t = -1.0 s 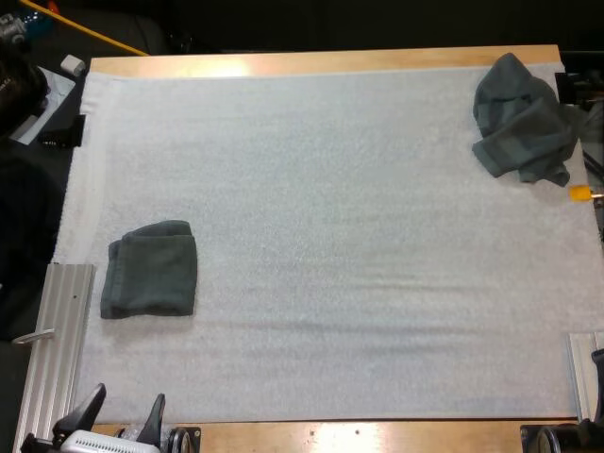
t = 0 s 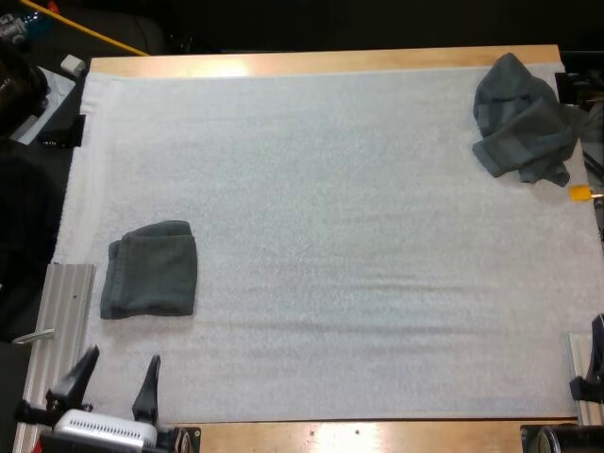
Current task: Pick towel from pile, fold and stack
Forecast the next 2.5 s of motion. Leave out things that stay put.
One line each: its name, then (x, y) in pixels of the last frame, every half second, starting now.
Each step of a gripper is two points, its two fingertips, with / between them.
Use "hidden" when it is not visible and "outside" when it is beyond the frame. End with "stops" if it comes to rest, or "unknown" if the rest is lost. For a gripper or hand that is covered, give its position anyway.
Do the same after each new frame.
left gripper: (95, 346)/(157, 356) (124, 318)/(177, 327) (131, 318)/(183, 327) stops
right gripper: (601, 315)/(602, 323) (561, 305)/(602, 310) (547, 312)/(598, 316) stops

